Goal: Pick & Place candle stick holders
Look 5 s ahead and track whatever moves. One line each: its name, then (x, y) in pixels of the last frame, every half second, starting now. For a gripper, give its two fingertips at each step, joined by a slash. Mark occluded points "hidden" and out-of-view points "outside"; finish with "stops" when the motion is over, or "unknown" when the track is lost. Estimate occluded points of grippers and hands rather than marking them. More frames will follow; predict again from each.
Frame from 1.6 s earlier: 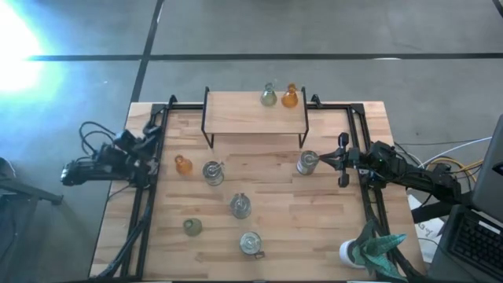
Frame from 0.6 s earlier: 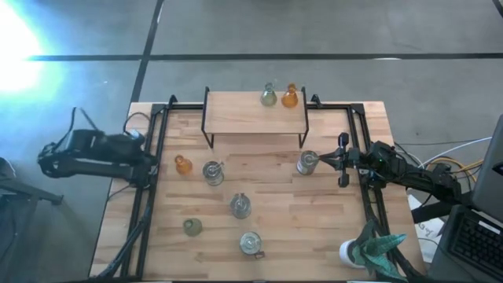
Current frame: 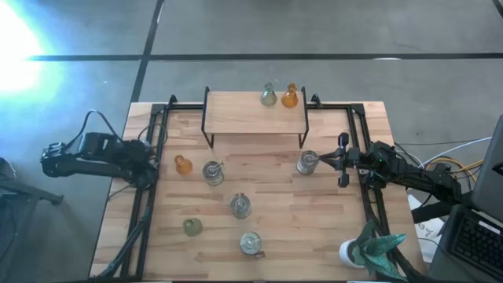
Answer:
green glass candle holder: (193, 227) (193, 227) (193, 227) (193, 227) (193, 227) (195, 229) (199, 233) (202, 235) (206, 235) (209, 231) (213, 208)
robot's left gripper: (159, 171)/(162, 177) (179, 181)/(176, 189) (174, 208)/(169, 214) (180, 217)/(177, 223) (187, 218)/(181, 228) (195, 221)/(188, 231) (201, 229)/(192, 239) (207, 232)/(197, 242) (213, 232)/(204, 242) (214, 230)/(210, 236) (216, 208)/(213, 214)

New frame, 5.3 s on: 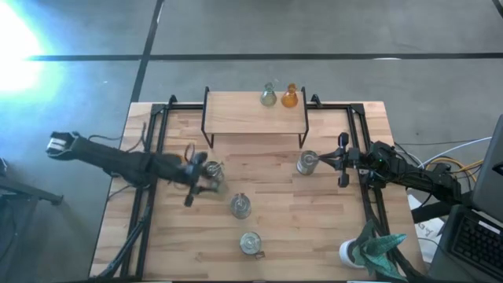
green glass candle holder: (218, 187) (229, 122) (242, 100) (246, 98) stops
robot's left gripper: (221, 179)/(219, 186) (227, 111)/(229, 117) (242, 87)/(244, 93) (246, 89)/(249, 94) (246, 88)/(249, 92) (247, 88)/(250, 92) (246, 87)/(250, 93) (244, 85)/(250, 93) (243, 86)/(248, 95) (220, 89)/(225, 99) (177, 120)/(183, 128)

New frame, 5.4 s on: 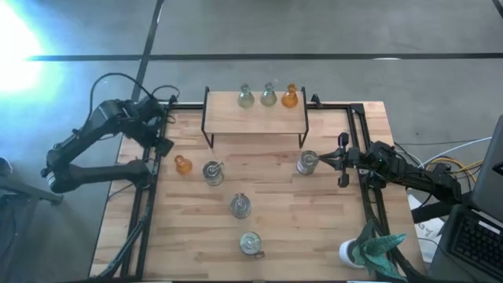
amber glass candle holder: (183, 165) (183, 165) (183, 165) (184, 165) (180, 163) (184, 143) (206, 109) (218, 95) stops
robot's left gripper: (160, 145)/(169, 151) (162, 160)/(171, 164) (167, 153)/(177, 158) (172, 156)/(181, 161) (179, 157)/(180, 157) (172, 141)/(173, 142) (201, 97)/(202, 98) (207, 84)/(208, 85) (212, 90)/(213, 91) stops

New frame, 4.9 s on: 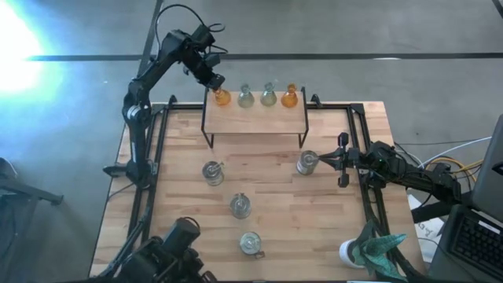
robot's left gripper: (215, 90)/(216, 91) (214, 89)/(217, 91) (216, 87)/(218, 89) (216, 87)/(219, 88) (213, 80)/(216, 82) (195, 76)/(198, 80) (196, 102)/(199, 105) (190, 126)/(193, 128) (188, 142)/(194, 145) (192, 154)/(203, 167) (203, 170)/(207, 184)

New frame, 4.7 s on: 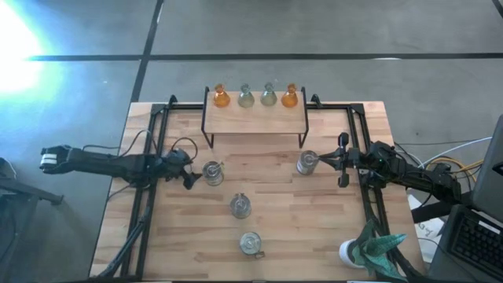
clear glass jar with clasp lid: (213, 173) (214, 173) (214, 173) (215, 173) (216, 174) (217, 175) (217, 175) (218, 176) (219, 175) (228, 159) (230, 129)
robot's left gripper: (195, 163)/(203, 175) (203, 168)/(208, 184) (208, 169)/(212, 186) (212, 169)/(215, 187) (214, 169)/(216, 187) (217, 166)/(220, 184) (218, 167)/(221, 185) (222, 169)/(225, 187) (224, 170)/(227, 186) (231, 154)/(237, 170) (229, 117)/(242, 131)
robot's right gripper: (319, 158)/(319, 157) (319, 158)/(319, 157) (319, 158)/(319, 157) (319, 158)/(319, 157) (319, 152)/(319, 151) (320, 145)/(321, 144) stops

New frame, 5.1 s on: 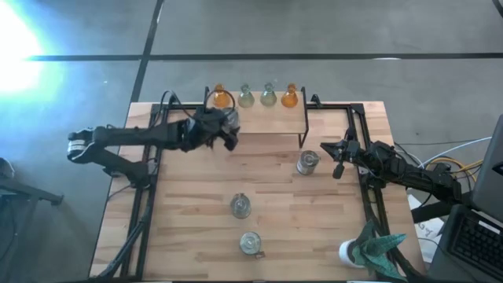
clear glass jar with clasp lid: (229, 122) (222, 114) (219, 115) stops
robot's left gripper: (225, 113)/(239, 125) (217, 106)/(233, 116) (213, 109)/(230, 116) (212, 108)/(229, 114) (213, 108)/(230, 115) (213, 108)/(231, 115) (210, 104)/(228, 112) (210, 98)/(229, 106) (203, 88)/(222, 98) (223, 144)/(217, 165) (226, 165)/(225, 186)

